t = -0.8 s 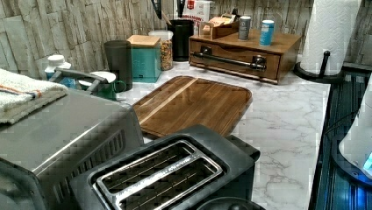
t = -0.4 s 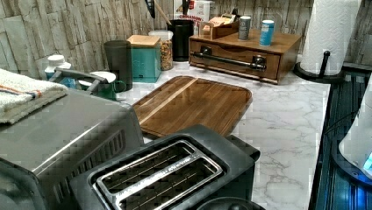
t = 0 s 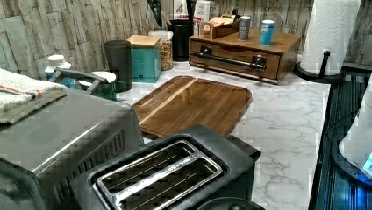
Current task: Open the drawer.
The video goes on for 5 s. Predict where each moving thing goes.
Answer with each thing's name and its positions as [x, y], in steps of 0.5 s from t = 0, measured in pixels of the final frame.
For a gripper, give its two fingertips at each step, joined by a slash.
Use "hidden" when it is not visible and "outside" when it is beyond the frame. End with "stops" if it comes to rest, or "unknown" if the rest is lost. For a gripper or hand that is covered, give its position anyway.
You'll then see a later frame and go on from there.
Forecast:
black robot gripper: [160, 26]/[191, 22] [174, 37]/[198, 31] [191, 46]/[208, 37] [198, 41]/[212, 32] [206, 38]/[219, 28] [204, 42]/[218, 32] [202, 52]/[216, 41] [206, 61]/[220, 49] [210, 70]/[223, 57] [208, 74]/[222, 61] [199, 76]/[217, 63]

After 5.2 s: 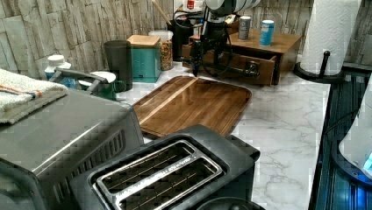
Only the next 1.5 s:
wooden drawer with black handle: [229, 63] [221, 69] [219, 70] [218, 71]
black robot gripper: [195, 77]/[215, 64] [181, 88]/[201, 75] [179, 91]/[200, 78] [179, 92]/[200, 79]

